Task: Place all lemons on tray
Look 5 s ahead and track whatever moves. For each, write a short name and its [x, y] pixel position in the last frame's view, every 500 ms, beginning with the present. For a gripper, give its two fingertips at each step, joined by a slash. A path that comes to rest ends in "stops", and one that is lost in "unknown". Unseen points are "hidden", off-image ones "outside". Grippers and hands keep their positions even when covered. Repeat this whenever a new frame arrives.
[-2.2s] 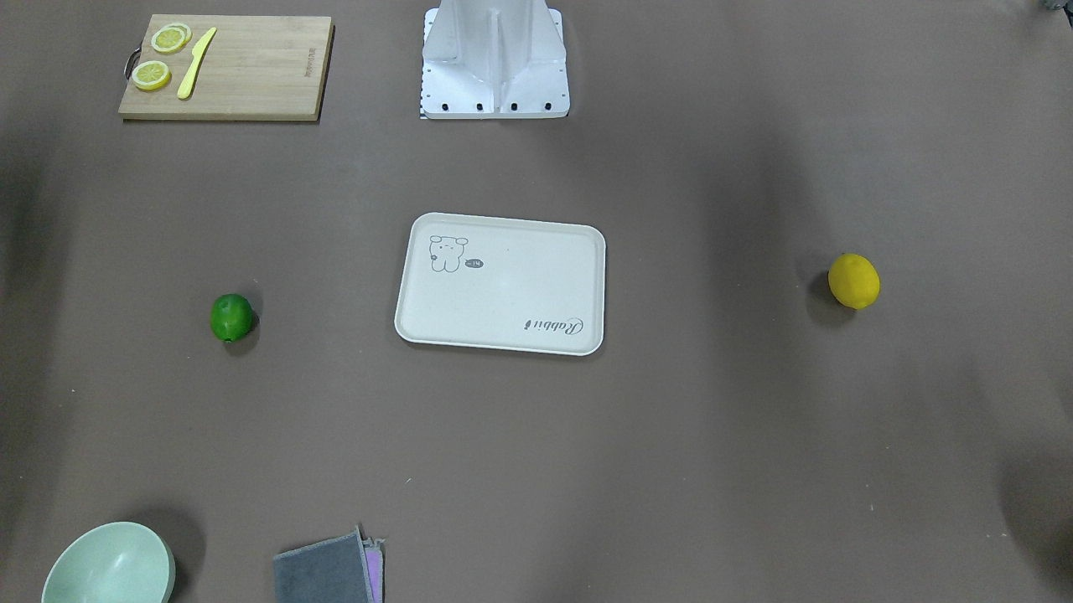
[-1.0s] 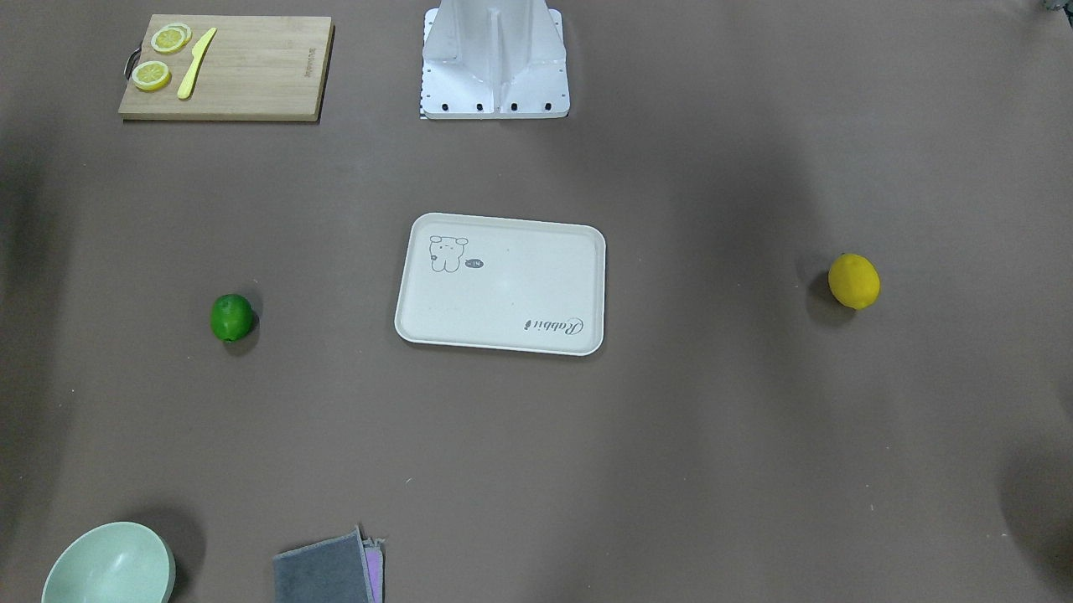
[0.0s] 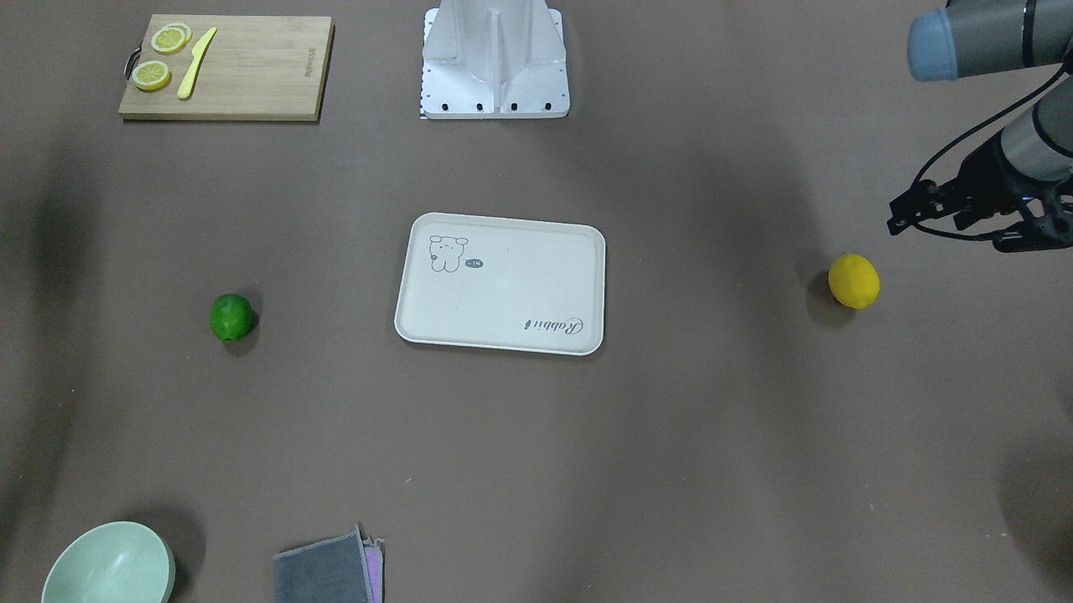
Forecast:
yellow lemon: [853, 281] [853, 281] [853, 281] [853, 281] [852, 279] [850, 277] [888, 278] [910, 280] [844, 281] [753, 274] [652, 260]
robot's left gripper: [957, 225]/[895, 229] [928, 253]/[870, 254] [908, 272]/[853, 276] [888, 282]/[837, 286] [879, 284]/[837, 287] [872, 281]/[837, 283] [906, 277]/[870, 280] [949, 287]/[906, 291] [890, 289]/[844, 296] [773, 275]/[728, 286] [674, 258]/[635, 275]
robot's right gripper: outside [40, 333]/outside [150, 332]/[78, 341] [226, 333]/[160, 344] [247, 325]/[185, 335] [250, 322]/[190, 330] [250, 316]/[195, 322] [255, 311]/[207, 315] [249, 311]/[215, 313] [256, 314]/[220, 317] [270, 314]/[235, 322]

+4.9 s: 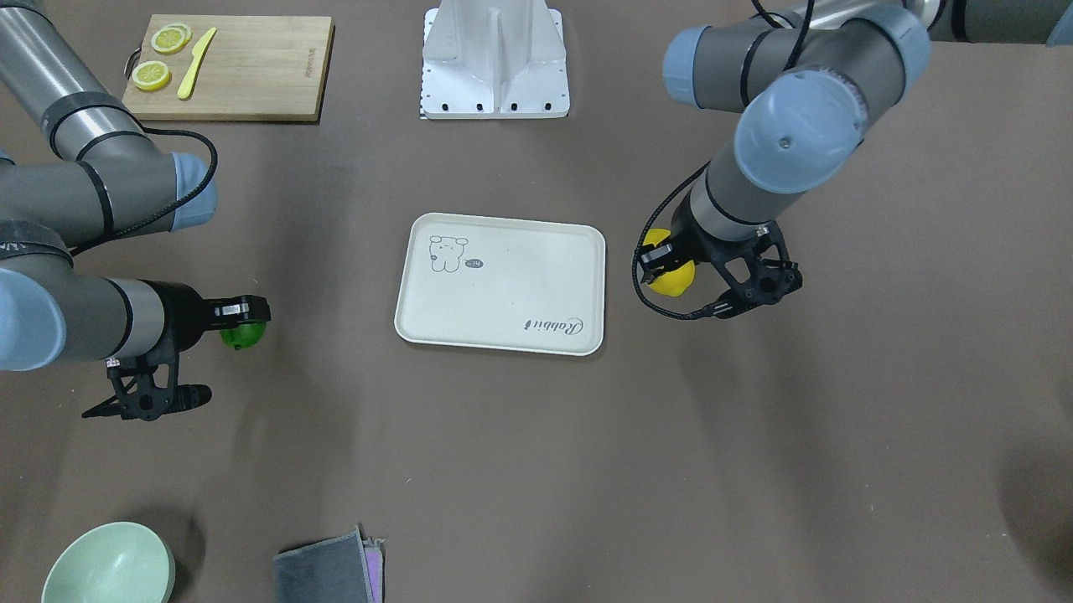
yellow lemon: [666, 263] [602, 251] [572, 250] [544, 251] stops
green lime: [241, 325] [269, 330] [304, 324] [339, 317] [372, 306] [404, 295] [436, 283] [462, 286] [483, 289] [473, 299] [462, 309]
robot's left gripper: [692, 261]/[651, 277] [624, 245]/[590, 266] [578, 232]/[548, 255] [556, 229]/[529, 253] [561, 222]/[521, 257] [639, 228]/[593, 261] [821, 246]/[768, 270] [968, 242]/[909, 256] [1053, 218]/[991, 224] outside/[1037, 206] outside
robot's right gripper: [266, 313]/[231, 320] [293, 317]/[259, 329] [331, 305]/[299, 322] [361, 298]/[331, 317] [376, 297]/[347, 318] [401, 287]/[374, 309] [444, 269]/[420, 294] [450, 268]/[410, 308] [382, 311]/[327, 352] [225, 364]/[157, 385] [69, 360]/outside

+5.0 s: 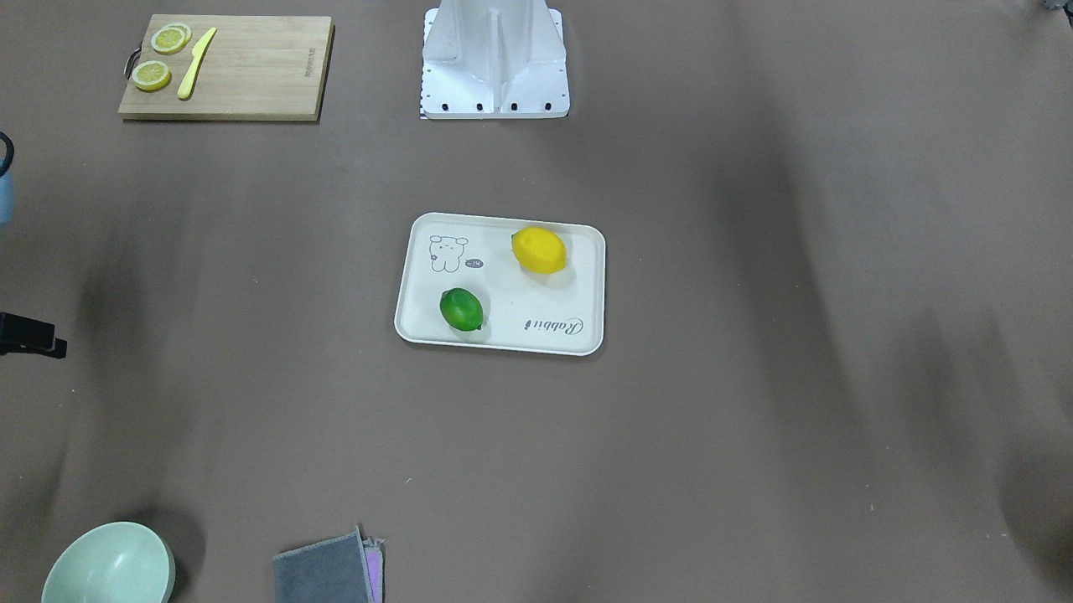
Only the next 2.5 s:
green lime: [461, 310] [467, 305] [478, 296] stops
robot's right gripper: [64, 356]/outside [13, 279]/outside outside outside stops

